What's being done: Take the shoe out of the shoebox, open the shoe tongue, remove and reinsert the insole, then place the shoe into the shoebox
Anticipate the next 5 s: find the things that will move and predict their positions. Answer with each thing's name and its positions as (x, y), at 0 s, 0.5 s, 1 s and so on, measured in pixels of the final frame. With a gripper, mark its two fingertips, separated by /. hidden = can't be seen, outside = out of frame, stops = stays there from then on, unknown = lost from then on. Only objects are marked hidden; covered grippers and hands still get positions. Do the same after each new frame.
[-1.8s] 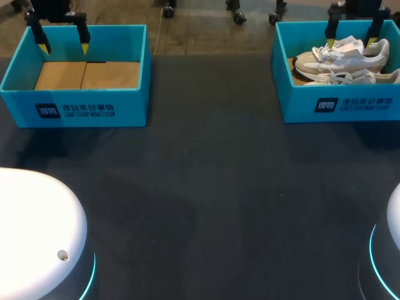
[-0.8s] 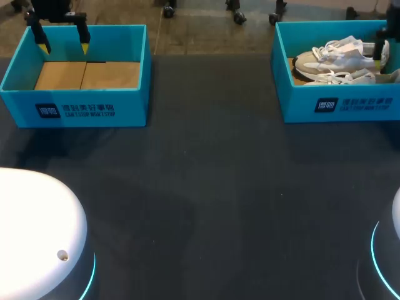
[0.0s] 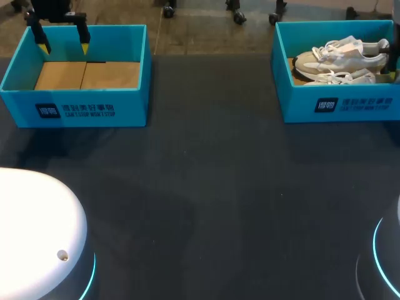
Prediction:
white sneaker: (351, 87) (351, 87) (351, 86) (351, 82) (352, 70) (354, 53) (351, 32) (347, 33) (338, 41) (305, 56) (259, 76)
robot's right gripper: (395, 78)/outside (393, 86)/outside (398, 92)/outside outside outside outside outside outside (399, 25)/outside (366, 44)/(371, 42) (319, 66)/(324, 65)

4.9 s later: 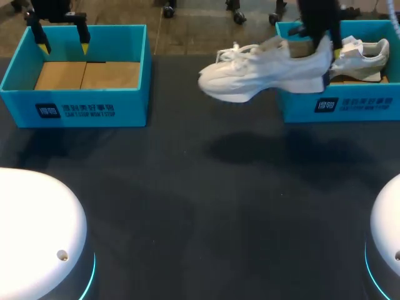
white sneaker: (267, 71) (228, 96) (214, 119) (207, 149) (205, 163) (208, 168) (211, 174) (213, 184) (214, 187) stops
robot's right gripper: (329, 61)/(334, 60) (289, 89)/(294, 88) (275, 119)/(280, 118) (273, 139)/(278, 138) (274, 153)/(278, 152) (267, 151)/(271, 151) (269, 167)/(274, 167) (272, 179)/(276, 179) (273, 184)/(277, 183) (260, 180)/(286, 179) (249, 172)/(284, 165)

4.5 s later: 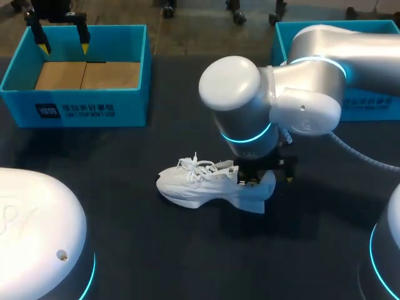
robot's right gripper: (260, 180)/(286, 179) (249, 172)/(284, 165) (250, 161)/(279, 140) (259, 161)/(283, 135) (271, 160)/(284, 129) (291, 169)/(295, 137) (308, 183)/(306, 151) (312, 187)/(309, 156) (319, 189)/(313, 156) (321, 190)/(315, 158) (325, 192)/(320, 162)

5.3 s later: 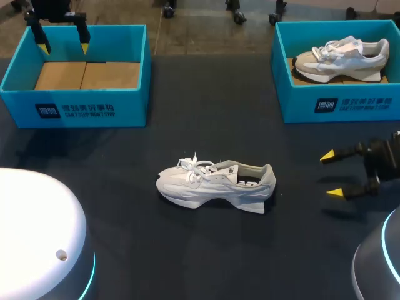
robot's right gripper: (327, 193)/(322, 164) (328, 197)/(323, 169) (327, 197)/(322, 169) (312, 198)/(311, 170) (292, 202)/(294, 174) (273, 203)/(276, 176) (257, 202)/(260, 175) (249, 201)/(250, 176) (252, 200)/(251, 177) stops

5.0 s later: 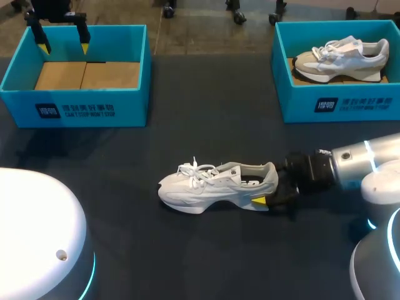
robot's left gripper: (51, 52)/(84, 52) (51, 52)/(84, 52) (51, 52)/(84, 52) (55, 57)/(90, 54) (74, 67)/(110, 64) (105, 87)/(142, 86) (138, 108)/(175, 108) (162, 128)/(198, 132) (182, 144)/(218, 150) (200, 156)/(235, 163) (215, 163)/(249, 170)

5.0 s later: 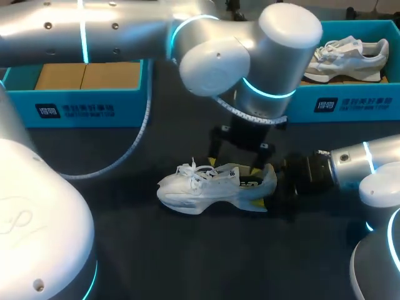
robot's left gripper: (215, 163)/(249, 170) (214, 170)/(246, 177) (203, 172)/(234, 178) (192, 173)/(223, 179) (199, 173)/(207, 174) (187, 174)/(189, 174) (160, 177)/(174, 179) (149, 181)/(164, 182) (156, 177)/(173, 179) (160, 169)/(191, 175) (168, 150)/(200, 165)

